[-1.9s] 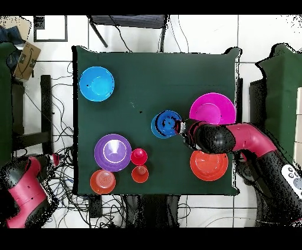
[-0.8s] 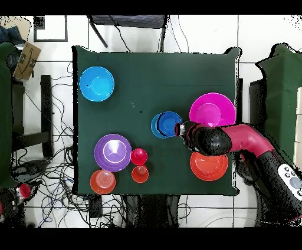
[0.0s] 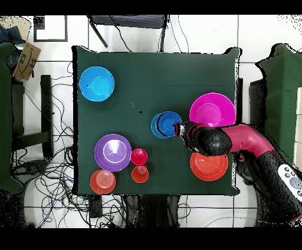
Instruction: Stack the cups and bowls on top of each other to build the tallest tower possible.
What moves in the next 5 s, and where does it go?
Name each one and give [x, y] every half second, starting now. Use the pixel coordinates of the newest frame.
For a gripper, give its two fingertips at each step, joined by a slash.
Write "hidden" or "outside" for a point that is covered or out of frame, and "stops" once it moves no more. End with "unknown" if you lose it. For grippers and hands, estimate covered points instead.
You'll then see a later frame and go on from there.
gripper: [175, 124]/[183, 124] [173, 124]/[182, 123] [175, 123]/[184, 123] [179, 118]/[189, 117] [173, 122]/[183, 121] [158, 131]/[169, 129] [151, 134]/[162, 133] [147, 136]/[157, 136] [144, 136]/[154, 136] [139, 135]/[149, 135] [135, 135]/[145, 135]

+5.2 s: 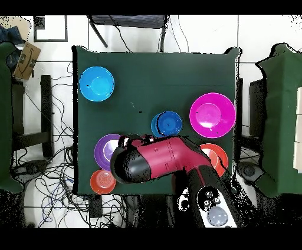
gripper: [134, 134]/[145, 135] [133, 133]/[144, 133] [131, 130]/[142, 131] [133, 126]/[144, 127] [132, 119]/[142, 120] [131, 115]/[141, 116] [132, 118]/[142, 120] [131, 121]/[140, 122] [122, 124]/[131, 127] [115, 126]/[123, 131] [113, 128]/[121, 133]

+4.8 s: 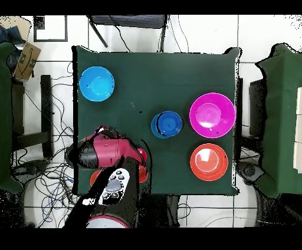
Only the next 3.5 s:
gripper: [114, 127]/[122, 132] [111, 128]/[119, 133] [106, 126]/[113, 132] [100, 129]/[107, 135] [101, 139]/[108, 145] [107, 143]/[114, 148] [111, 134]/[118, 140] [105, 125]/[113, 131]

